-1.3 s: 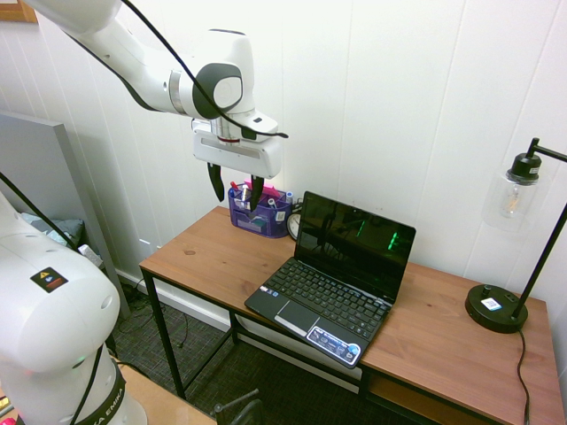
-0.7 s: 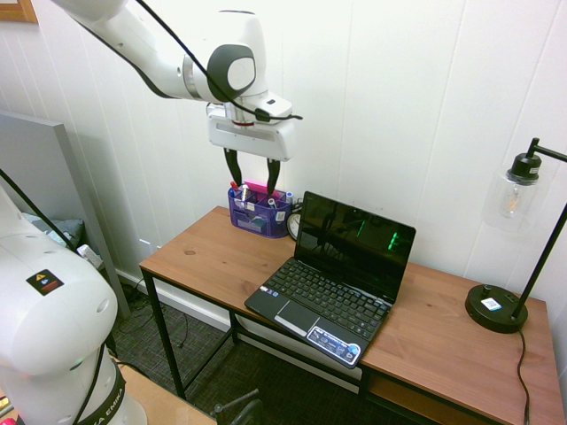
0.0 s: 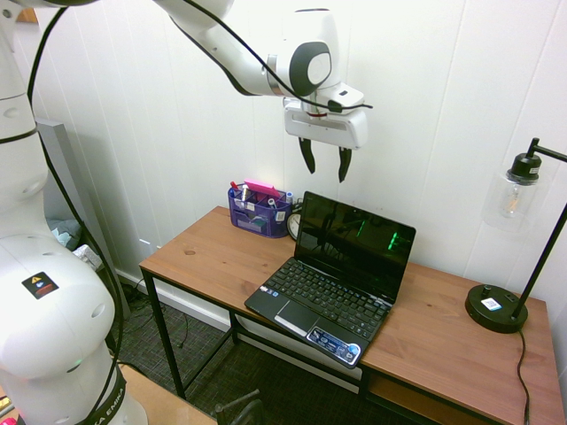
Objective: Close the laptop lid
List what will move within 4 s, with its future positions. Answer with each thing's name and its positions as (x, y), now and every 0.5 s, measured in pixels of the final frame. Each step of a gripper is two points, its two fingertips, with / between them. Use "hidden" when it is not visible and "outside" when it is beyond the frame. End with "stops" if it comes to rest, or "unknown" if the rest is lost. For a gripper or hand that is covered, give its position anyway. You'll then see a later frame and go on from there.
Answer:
black laptop: (335, 278) (335, 278) (335, 278) (335, 278) (333, 280) (331, 281) (329, 284) (324, 297) (319, 310)
gripper: (347, 180)/(320, 172) (365, 201)/(340, 190) (368, 212)/(346, 202) (362, 212)/(350, 206) (353, 215)/(352, 214) (347, 220)/(347, 220) (335, 241)/(335, 241) (317, 268)/(317, 268) (304, 287)/(304, 287)

